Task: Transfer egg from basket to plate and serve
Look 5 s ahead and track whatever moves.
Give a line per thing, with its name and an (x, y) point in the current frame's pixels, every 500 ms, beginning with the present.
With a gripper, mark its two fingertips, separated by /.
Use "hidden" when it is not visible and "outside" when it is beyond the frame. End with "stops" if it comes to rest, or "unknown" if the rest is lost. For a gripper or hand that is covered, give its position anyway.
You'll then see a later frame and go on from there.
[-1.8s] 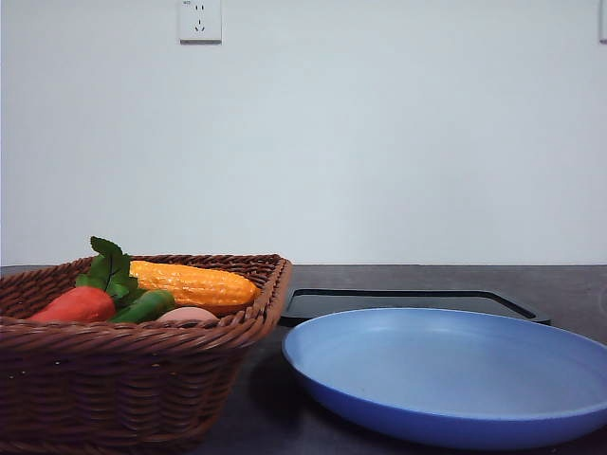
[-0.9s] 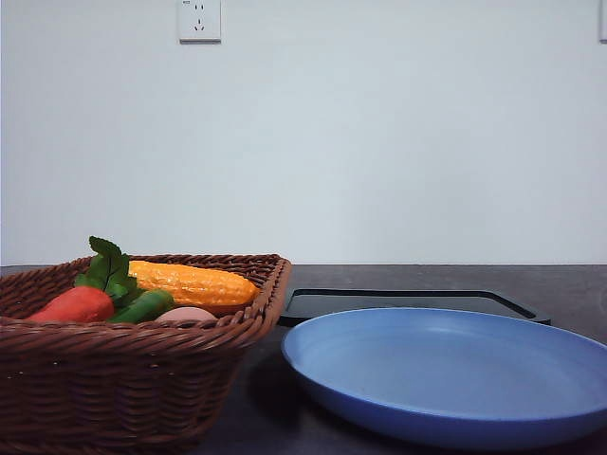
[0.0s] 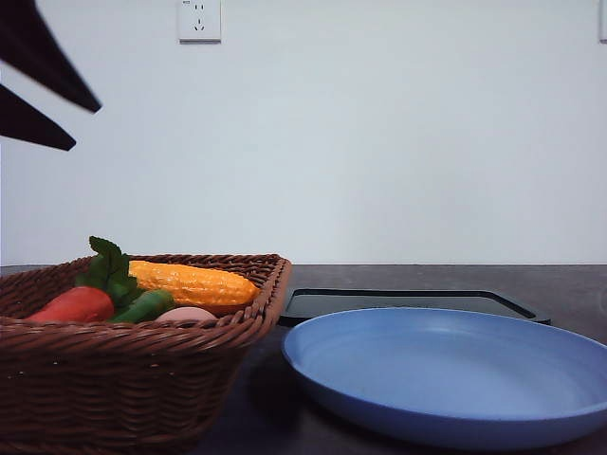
brown egg: (187, 329) (187, 329) (187, 329) (187, 329) (187, 329) (187, 329) (176, 328) (205, 233) (244, 90) (369, 76) (403, 186)
blue plate: (457, 377) (457, 377) (464, 365) (469, 338) (469, 305) (469, 302) (469, 302) (476, 238) (477, 194) (442, 200) (427, 220)
robot's left gripper: (73, 145)/(99, 104) (76, 146)/(105, 100) (74, 148)/(103, 102) (98, 152)/(133, 91) (133, 272)/(188, 236) (157, 358)/(217, 336) (176, 366)/(210, 354) (185, 351)/(215, 340) (250, 83)/(274, 63) (384, 90)/(415, 62) (414, 196)/(458, 173)
robot's right gripper: outside (565, 323)/(600, 343) (580, 381)/(580, 381) (594, 311)/(594, 311) (596, 273)/(596, 273) (597, 274)/(597, 274) (597, 274)/(597, 274) outside (603, 178)/(603, 178) (551, 191)/(551, 191) (547, 196)/(547, 196)

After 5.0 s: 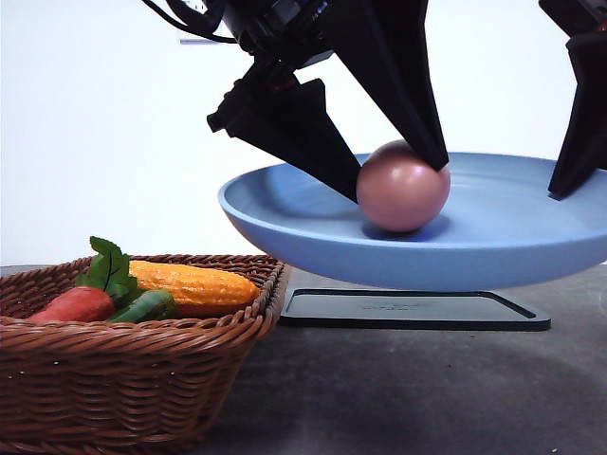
brown egg: (403, 186) (399, 201) (424, 213) (437, 233) (406, 274) (379, 285) (368, 286) (370, 286) (361, 285) (365, 286) (369, 286)
blue plate: (427, 220) (427, 227) (412, 228) (397, 240) (389, 281) (388, 292) stops
robot's left gripper: (414, 196)/(458, 173) (386, 155)/(453, 109) outside outside outside outside outside outside (47, 34)/(47, 34) (47, 17)/(47, 17) (35, 9)/(35, 9)
robot's right gripper: (547, 196)/(547, 196) (551, 219)/(551, 219) (502, 249)/(502, 249) (474, 243)/(474, 243) (460, 287)/(460, 287) (451, 288)/(473, 302) (510, 202)/(512, 203) (536, 27)/(536, 27) (526, 42)/(526, 42) (515, 62)/(515, 62) (515, 62)/(515, 62)

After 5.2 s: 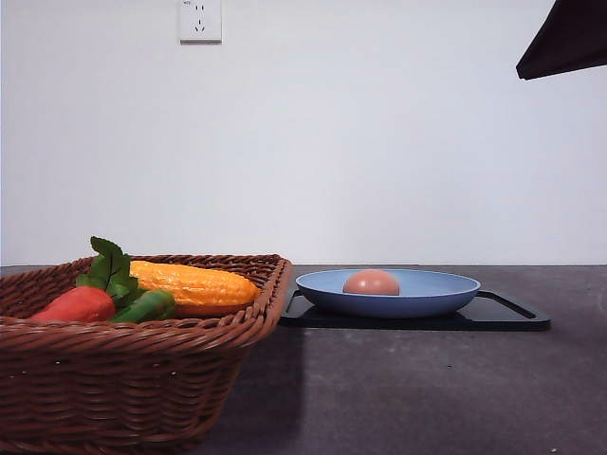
robot's right gripper: (515, 62)/(515, 62) (515, 62)/(515, 62) (515, 62)/(515, 62) (515, 62)/(515, 62) (525, 64)/(525, 64) outside outside outside stops

